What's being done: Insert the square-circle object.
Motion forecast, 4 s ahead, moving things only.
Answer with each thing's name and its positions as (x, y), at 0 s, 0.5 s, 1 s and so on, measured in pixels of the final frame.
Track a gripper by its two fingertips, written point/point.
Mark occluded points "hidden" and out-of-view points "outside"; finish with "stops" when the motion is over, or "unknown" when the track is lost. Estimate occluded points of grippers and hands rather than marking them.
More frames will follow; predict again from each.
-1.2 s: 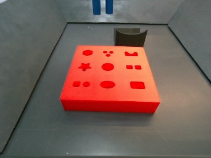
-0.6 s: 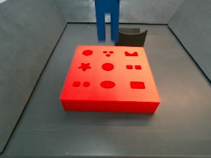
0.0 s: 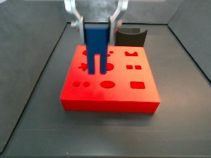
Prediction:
blue square-circle peg: (97, 47) (86, 60) (82, 62) (80, 64) (81, 68) (82, 75) (82, 81) (83, 84) (82, 88)
robot gripper: (83, 45)/(111, 45) (74, 58)/(98, 59) (70, 60)/(94, 61) (68, 61)/(91, 62) (69, 65)/(92, 66) (71, 72)/(93, 72) (71, 78)/(92, 78) (72, 82)/(93, 81) (72, 87)/(93, 85)

